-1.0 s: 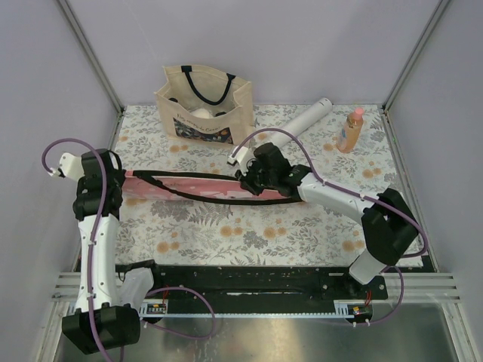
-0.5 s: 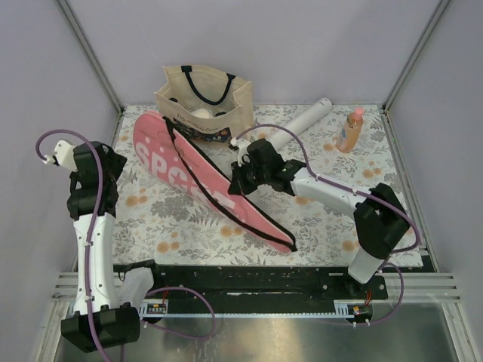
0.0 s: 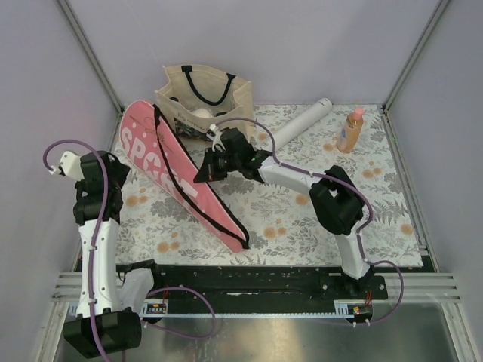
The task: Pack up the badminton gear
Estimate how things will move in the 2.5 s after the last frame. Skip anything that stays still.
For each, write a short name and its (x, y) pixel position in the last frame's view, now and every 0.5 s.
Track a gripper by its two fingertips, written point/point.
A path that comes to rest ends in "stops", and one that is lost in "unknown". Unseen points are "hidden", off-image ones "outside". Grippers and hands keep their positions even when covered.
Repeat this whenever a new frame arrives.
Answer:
pink racket bag: (175, 172) (154, 172) (152, 177) stops
robot's left gripper: (110, 181)/(118, 166) (107, 180)/(114, 164) (111, 182)/(118, 167) (121, 178)/(134, 160) (181, 173)/(200, 172) (185, 183)/(203, 191)
robot's right gripper: (195, 181)/(195, 181) (169, 179)/(175, 181) (167, 183)/(170, 185) (180, 189)/(200, 187) (252, 185)/(277, 179) (294, 189)/(318, 189)

